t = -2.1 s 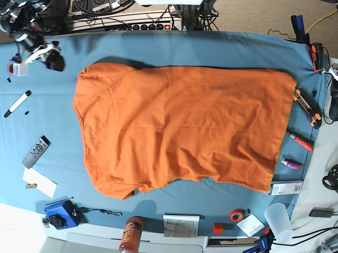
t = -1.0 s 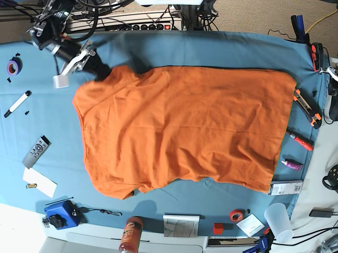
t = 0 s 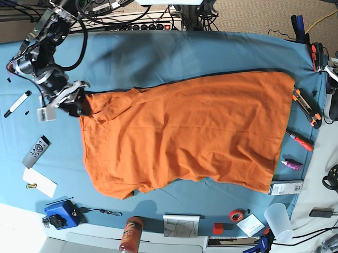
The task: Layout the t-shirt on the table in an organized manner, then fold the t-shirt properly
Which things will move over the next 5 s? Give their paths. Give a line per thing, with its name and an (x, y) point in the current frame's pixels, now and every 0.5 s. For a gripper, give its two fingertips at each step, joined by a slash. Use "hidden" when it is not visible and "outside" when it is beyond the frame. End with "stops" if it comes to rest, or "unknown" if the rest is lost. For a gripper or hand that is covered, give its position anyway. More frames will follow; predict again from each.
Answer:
orange t-shirt: (186, 132) (186, 132) (186, 132) (186, 132) (186, 132) (186, 132) (185, 133) (184, 135) (183, 138) (179, 143) (177, 145)
robot's left gripper: outside/(329, 95) outside/(333, 78) outside/(334, 78) outside/(334, 80) outside/(329, 82) (304, 82)/(291, 80) (283, 78)/(273, 80) (279, 85)/(278, 86) (293, 98)/(292, 98) (285, 111)/(284, 111) (278, 133)/(277, 133)
robot's right gripper: (92, 108)/(83, 110) (56, 117)/(47, 116) (104, 107)/(95, 108) (105, 110)/(95, 111) (103, 114)/(94, 113) (111, 121)/(103, 120) (112, 119)/(104, 118) (110, 117)/(109, 117) (105, 124)/(104, 124) (76, 114)/(76, 114) (71, 115)/(70, 114)

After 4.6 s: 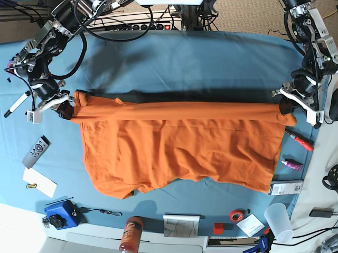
orange t-shirt: (178, 144) (176, 146) (174, 147) (172, 148) (172, 148) (172, 148) (172, 148) (172, 148) (172, 148) (172, 148) (170, 142)
robot's left gripper: (287, 115)/(286, 115) (279, 139)/(278, 139) (288, 150)/(277, 152) (293, 139)/(281, 140) (314, 132)/(301, 131) outside/(327, 140) (335, 140)/(323, 140) (306, 134)/(295, 136) (291, 131)/(283, 135) (277, 131)/(269, 135) (266, 128)/(265, 128)
robot's right gripper: (73, 114)/(73, 114) (70, 115)/(69, 115) (81, 123)/(76, 123) (66, 125)/(59, 123) (64, 93)/(58, 92) (75, 99)/(71, 96) (86, 106)/(83, 103) (96, 105)/(92, 102) (96, 105)/(92, 102) (96, 105)/(92, 103) (82, 102)/(82, 102)

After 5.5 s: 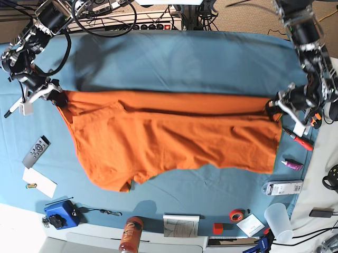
orange t-shirt: (166, 134) (161, 119) (160, 112) stops
robot's left gripper: (271, 114)/(269, 114) (270, 96)/(268, 96) (270, 93)/(261, 94) (287, 90)/(275, 87) (320, 128)/(307, 127) (321, 129)/(308, 127) (320, 129)/(307, 127) (320, 131)/(307, 130) (317, 130)/(304, 129) stops
robot's right gripper: (68, 100)/(66, 100) (60, 72)/(59, 72) (60, 72)/(56, 70) (45, 85)/(41, 84) (38, 158)/(31, 159) (81, 166)/(74, 168) (87, 147)/(87, 147) (85, 147)/(85, 148) (75, 141)/(75, 141) (75, 146)/(67, 147) (89, 140)/(85, 139)

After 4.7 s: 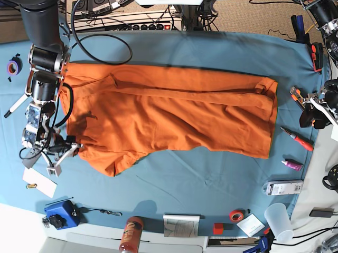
orange t-shirt: (160, 112) (160, 111) (161, 110) (164, 110) (165, 110) (165, 110) (165, 110) (165, 110) (165, 110) (160, 114) (160, 120)
robot's left gripper: (317, 130)/(304, 129) (317, 131)/(304, 129) (317, 130)/(304, 129) (317, 131)/(304, 129) (317, 130)/(304, 129) (310, 134)/(297, 133) (277, 167)/(263, 164) (273, 157)/(261, 156) (257, 155)/(256, 155) (255, 162)/(254, 162) (268, 168)/(267, 168)
robot's right gripper: (79, 147)/(71, 147) (87, 136)/(87, 136) (87, 121)/(87, 121) (94, 110)/(86, 112) (82, 147)/(75, 147) (106, 141)/(100, 140) (107, 139)/(101, 138) (108, 139)/(102, 138) (106, 138)/(106, 137) (99, 166)/(99, 166) (95, 178)/(94, 178)

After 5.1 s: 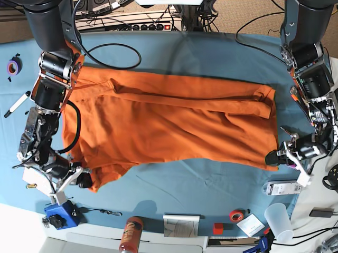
orange t-shirt: (160, 121) (160, 118) (162, 112) (162, 108) (159, 104) (155, 101) (154, 99) (153, 99) (166, 100) (164, 100) (160, 100)
robot's left gripper: (269, 166)/(269, 166) (262, 154)/(262, 154) (264, 156)/(264, 156) (275, 150)/(274, 150) (267, 137)/(266, 138) (266, 126)/(264, 126) (267, 120)/(260, 120) (248, 114)/(242, 114) (275, 119)/(274, 119) (268, 121)/(267, 121) (243, 119)/(241, 118)
robot's right gripper: (93, 180)/(92, 180) (89, 155)/(88, 155) (72, 122)/(71, 122) (61, 113)/(61, 113) (62, 98)/(61, 98) (61, 94)/(61, 94) (70, 95)/(63, 95) (69, 94)/(63, 94) (68, 99)/(62, 99) (66, 109)/(59, 108) (67, 101)/(61, 101)

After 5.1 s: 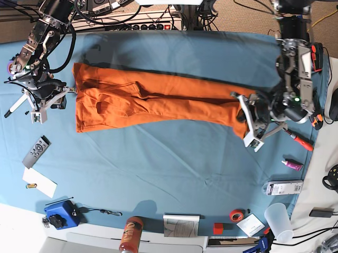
orange t-shirt: (160, 100) (153, 99) (147, 99) (146, 99) (146, 99) (146, 99) (146, 99) (147, 99) (147, 99) (127, 102) (96, 108)
robot's left gripper: (241, 122)/(239, 121) (210, 117)/(208, 116) (179, 120)/(173, 115) (188, 139)/(171, 129) (211, 120)/(202, 115) (206, 108)/(201, 106) (206, 110)/(201, 108) (206, 110)/(201, 108) (203, 110)/(198, 108) (190, 99)/(186, 96) (200, 116)/(195, 113)
robot's right gripper: (67, 101)/(61, 101) (67, 103)/(60, 103) (67, 103)/(60, 103) (67, 104)/(60, 103) (67, 104)/(60, 104) (70, 107)/(64, 107) (81, 106)/(69, 105) (87, 101)/(76, 99) (108, 98)/(99, 97) (73, 105)/(72, 105) (54, 118)/(52, 118)

